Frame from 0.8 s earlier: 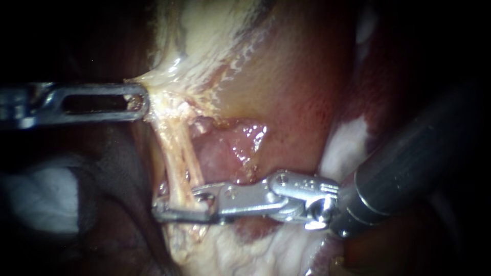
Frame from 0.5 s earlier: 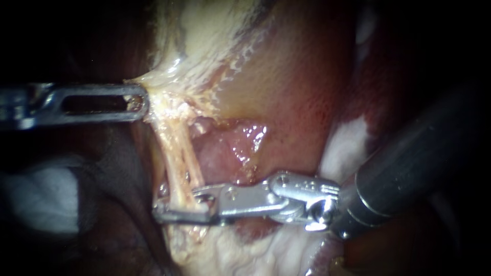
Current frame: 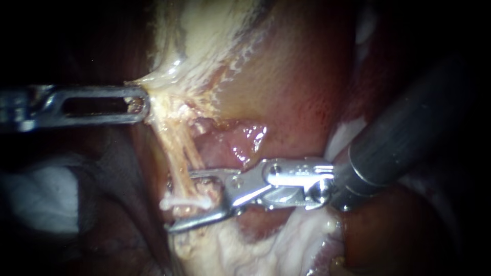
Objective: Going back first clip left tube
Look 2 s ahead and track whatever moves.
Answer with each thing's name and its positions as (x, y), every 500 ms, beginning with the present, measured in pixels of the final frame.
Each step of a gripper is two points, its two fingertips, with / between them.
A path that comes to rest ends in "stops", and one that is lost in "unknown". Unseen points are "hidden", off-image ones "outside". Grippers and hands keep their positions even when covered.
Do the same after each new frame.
white surgical clip: (186, 203) (185, 205) (197, 208) (208, 211) (218, 214)
pale gallbladder with tubes: (198, 74) (198, 75) (209, 80) (221, 84) (230, 87)
left gripper: (150, 107)/(146, 100) (148, 108)/(144, 101) (174, 115)/(170, 108) (199, 122)/(195, 115) (219, 127)/(216, 120)
right gripper: (168, 182)/(167, 228) (199, 184)/(206, 239) (238, 169)/(247, 227) (277, 154)/(287, 216) (308, 143)/(319, 206)

